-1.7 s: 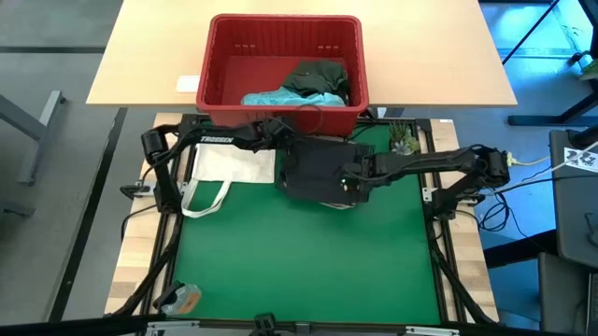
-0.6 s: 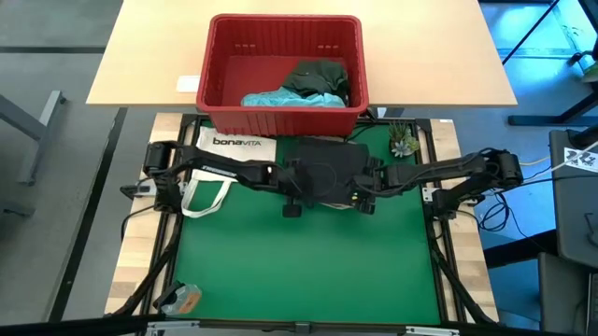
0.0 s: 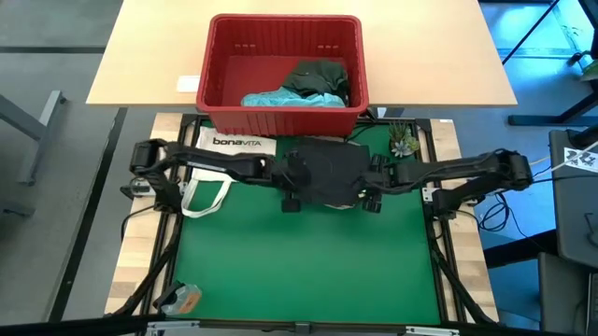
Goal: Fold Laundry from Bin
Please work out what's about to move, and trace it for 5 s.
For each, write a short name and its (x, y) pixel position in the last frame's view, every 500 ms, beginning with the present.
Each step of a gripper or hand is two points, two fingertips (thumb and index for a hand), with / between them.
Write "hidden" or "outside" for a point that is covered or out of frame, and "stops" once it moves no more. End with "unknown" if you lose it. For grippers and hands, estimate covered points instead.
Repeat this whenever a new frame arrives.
turquoise drawstring shorts: (292, 100) (292, 100) (292, 100) (292, 100) (292, 100) (292, 100) (292, 100) (292, 100) (292, 95) (292, 88) (305, 73)
left gripper: (299, 187)/(300, 176) (289, 150)/(292, 138) (278, 113)/(284, 99) (268, 77)/(277, 61) (267, 97)/(281, 85) (268, 104)/(283, 94) (273, 99)/(282, 92) (277, 93)/(281, 90) (284, 72)/(286, 69) (291, 55)/(293, 51) (302, 24)/(303, 21)
human hand: outside outside outside (257, 288)/(235, 283) (263, 288)/(246, 275) (260, 287)/(245, 273) (258, 285)/(245, 272) (256, 282)/(245, 271) (262, 276)/(249, 266) (269, 272)/(255, 263) (270, 284)/(258, 273)

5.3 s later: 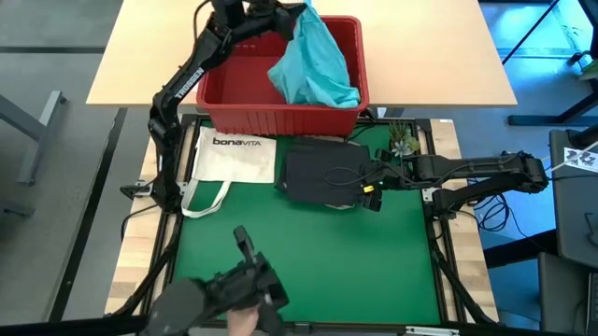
turquoise drawstring shorts: (313, 67) (316, 62) (285, 92) (271, 143) (270, 188) (281, 166) (278, 184) (278, 181) stops
left gripper: (306, 8)/(306, 5) (293, 1)/(292, 0) (259, 41)/(259, 37) (253, 74)/(253, 70) (260, 102)/(260, 97) (268, 116)/(268, 111) stops
right gripper: (358, 186)/(359, 173) (356, 183)/(357, 169) (352, 175)/(351, 157) (352, 171)/(349, 150) (348, 169)/(347, 147) (328, 167)/(332, 147) (335, 166)/(335, 147) (331, 168)/(333, 149) (328, 170)/(331, 151) (330, 175)/(331, 162) (333, 179)/(332, 175)

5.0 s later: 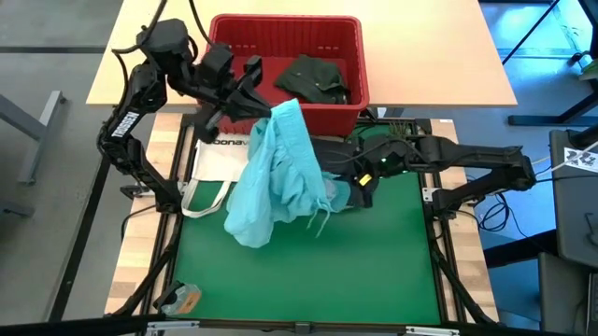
turquoise drawstring shorts: (281, 179) (310, 172) (312, 177) (313, 190) (313, 190) (313, 190) (313, 190) (313, 190) (316, 194) (318, 197) (320, 199)
left gripper: (272, 115)/(272, 110) (281, 105)/(281, 100) (278, 130)/(282, 116) (268, 151)/(273, 133) (283, 182)/(285, 165) (278, 196)/(280, 180) (275, 193)/(276, 182) (271, 189)/(271, 185) (267, 194)/(267, 189) (263, 198)/(263, 194) (261, 201)/(261, 197)
right gripper: (333, 179)/(332, 175) (363, 169)/(363, 165) (365, 163)/(364, 160) (365, 164)/(364, 161) (365, 166)/(364, 162) (365, 168)/(364, 164) (364, 169)/(363, 166) (363, 171)/(363, 167) (346, 170)/(346, 161) (328, 170)/(329, 156) (314, 161)/(320, 147)

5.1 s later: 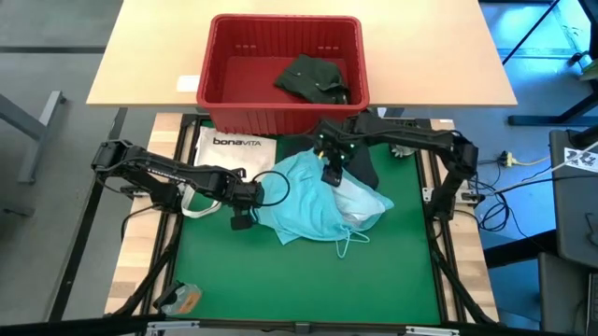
turquoise drawstring shorts: (320, 199) (320, 200) (320, 200) (323, 194) (327, 189) (331, 184) stops
left gripper: (261, 201)/(261, 197) (261, 201)/(261, 197) (261, 201)/(261, 197) (267, 197)/(266, 189) (273, 193)/(271, 181) (278, 189)/(276, 173) (285, 183)/(280, 168) (292, 177)/(284, 162) (290, 174)/(285, 163) (289, 170)/(285, 164) (284, 164)/(283, 161)
right gripper: (312, 157)/(320, 145) (307, 161)/(319, 153) (309, 160)/(312, 157) (331, 157)/(333, 154) (353, 155)/(354, 152) (376, 152)/(376, 149) (377, 153)/(377, 150) (377, 153)/(377, 150) (379, 153)/(379, 151) stops

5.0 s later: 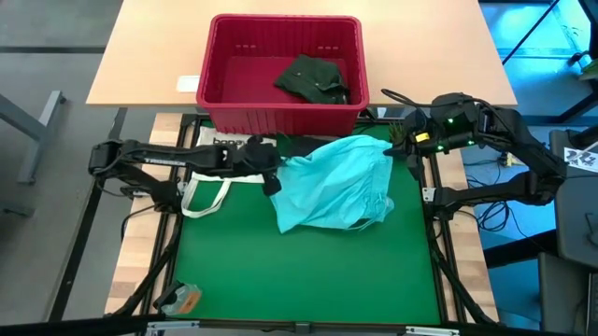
turquoise drawstring shorts: (335, 185) (336, 178) (335, 183) (328, 198) (320, 213) (313, 229) (333, 211) stops
left gripper: (284, 164)/(283, 161) (267, 166)/(267, 162) (252, 186)/(252, 182) (245, 178)/(245, 174) (239, 170)/(239, 166) (232, 161)/(232, 158) (242, 154)/(234, 140) (261, 155)/(249, 141) (291, 171)/(285, 158) (304, 179)/(303, 167) (308, 180)/(307, 170)
right gripper: (383, 154)/(383, 151) (398, 151)/(398, 147) (406, 156)/(406, 152) (405, 171)/(405, 167) (404, 186)/(404, 183) (404, 202)/(404, 198) (407, 175)/(408, 171) (408, 166)/(410, 163) (406, 169)/(408, 167) stops

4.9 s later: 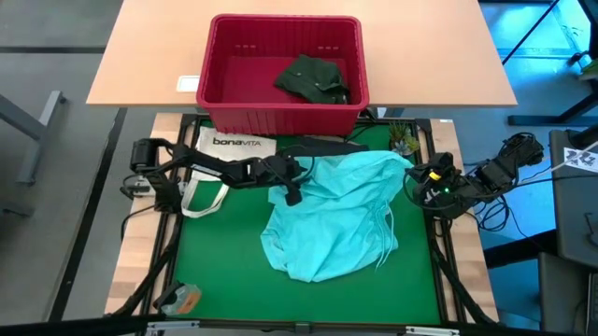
left gripper: (307, 180)/(306, 169) (311, 177)/(310, 174) (309, 166)/(307, 162) (290, 139)/(288, 136) (282, 138)/(279, 135) (282, 141)/(274, 132) (282, 142)/(273, 132) (278, 137)/(268, 126) (274, 136)/(263, 124) (277, 215)/(273, 201) (279, 278)/(281, 263)
right gripper: (405, 171)/(406, 168) (405, 171)/(406, 168) (406, 168)/(408, 165) (408, 161)/(410, 159) (407, 160)/(409, 157) (397, 173)/(409, 156) (392, 177)/(406, 157) (396, 174)/(408, 154) (401, 171)/(410, 151) (387, 210)/(390, 195) (377, 241)/(375, 231)

